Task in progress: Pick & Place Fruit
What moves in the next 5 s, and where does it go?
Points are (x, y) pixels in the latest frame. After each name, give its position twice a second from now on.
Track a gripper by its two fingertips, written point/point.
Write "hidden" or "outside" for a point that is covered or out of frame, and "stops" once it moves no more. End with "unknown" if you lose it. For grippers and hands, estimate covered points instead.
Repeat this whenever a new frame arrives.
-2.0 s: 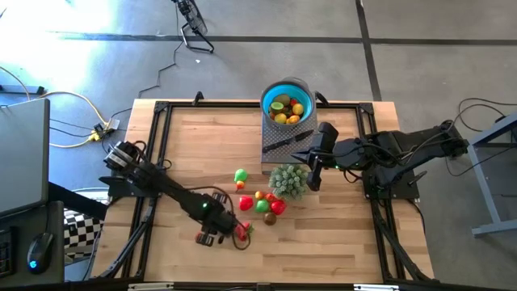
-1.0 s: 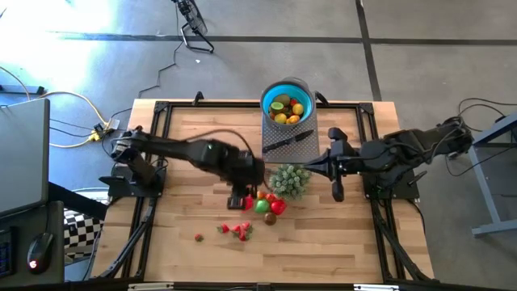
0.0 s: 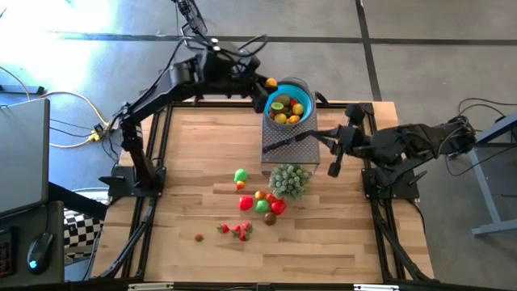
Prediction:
small orange-red fruit: (271, 83) (278, 90) (285, 96) (287, 98) (287, 99) (288, 99) (288, 102) (289, 105) (289, 105) hidden hidden
robot's left gripper: (272, 82)/(277, 88) (277, 83)/(282, 89) (285, 95)/(289, 100) (286, 96)/(290, 101) (285, 95)/(290, 102) (286, 96)/(291, 103) (287, 98)/(289, 101) (289, 101)/(291, 103) stops
robot's right gripper: (312, 135)/(312, 134) (311, 120)/(311, 120) stops

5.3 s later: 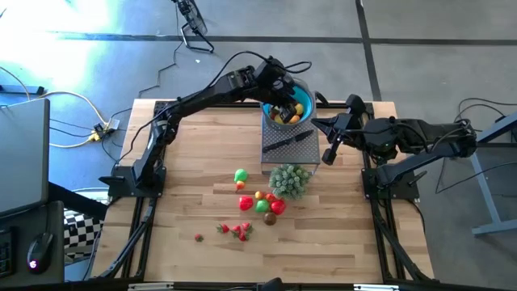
robot's left gripper: (294, 101)/(296, 103) (297, 104)/(298, 107) (301, 114)/(302, 117) (267, 111)/(268, 113) (226, 123)/(227, 126) (214, 137)/(214, 139) (216, 138)/(217, 141) (217, 139)/(217, 142) (217, 141)/(217, 143) (217, 157)/(217, 159) (224, 172)/(225, 174)
robot's right gripper: (312, 121)/(312, 121) (312, 121)/(312, 121) (312, 121)/(312, 121) (313, 119)/(313, 119) (313, 119)/(313, 118) (311, 121)/(311, 121) (306, 132)/(307, 132) (305, 132)/(305, 132) (304, 133)/(304, 132) (304, 133)/(304, 132) (305, 128)/(305, 128)

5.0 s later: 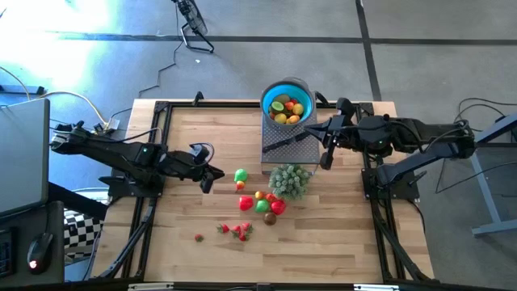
robot's left gripper: (224, 172)/(225, 174) (227, 176)/(228, 177) (228, 182)/(228, 182) (230, 183)/(230, 184) (227, 177)/(235, 180) (226, 177)/(240, 183) (231, 182)/(245, 187) (234, 185)/(248, 189) (233, 186)/(247, 190) (234, 185)/(245, 189) (236, 179)/(246, 182)

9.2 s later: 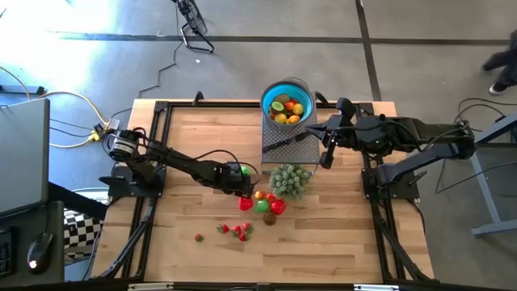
small yellow-red peach: hidden hidden hidden hidden (263, 99) (268, 96) (273, 96) (274, 97) (279, 108) (284, 120) (284, 120)
robot's left gripper: (236, 187)/(242, 189) (236, 186)/(242, 188) (239, 174)/(245, 176) (253, 140)/(258, 143) (256, 103)/(261, 106) (269, 92)/(274, 95) (275, 96)/(279, 100) (274, 95)/(278, 99) (273, 94)/(280, 100) (274, 96)/(280, 101) (276, 98)/(279, 101)

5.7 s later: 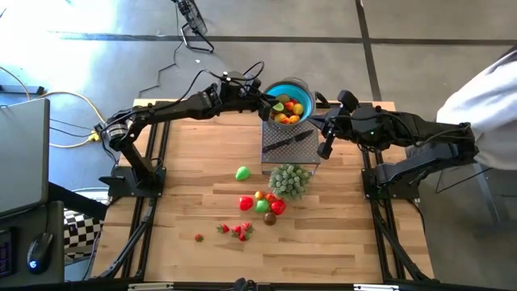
robot's left gripper: (276, 98)/(279, 101) (277, 99)/(278, 100) (272, 106)/(272, 106) (266, 117)/(266, 117) (263, 148)/(263, 148) (265, 177)/(265, 177) (242, 173)/(242, 173) (230, 160)/(231, 160) (233, 162)/(234, 164) (227, 158)/(235, 170) (226, 160)/(237, 175)
robot's right gripper: (308, 119)/(308, 119) (308, 119)/(308, 119) (308, 119)/(308, 119) (308, 119)/(308, 119) (308, 119)/(308, 119) (307, 121)/(307, 121) (308, 123)/(308, 123) (306, 123)/(306, 122) (301, 126)/(301, 126) (298, 131)/(298, 131) (298, 139)/(298, 139)

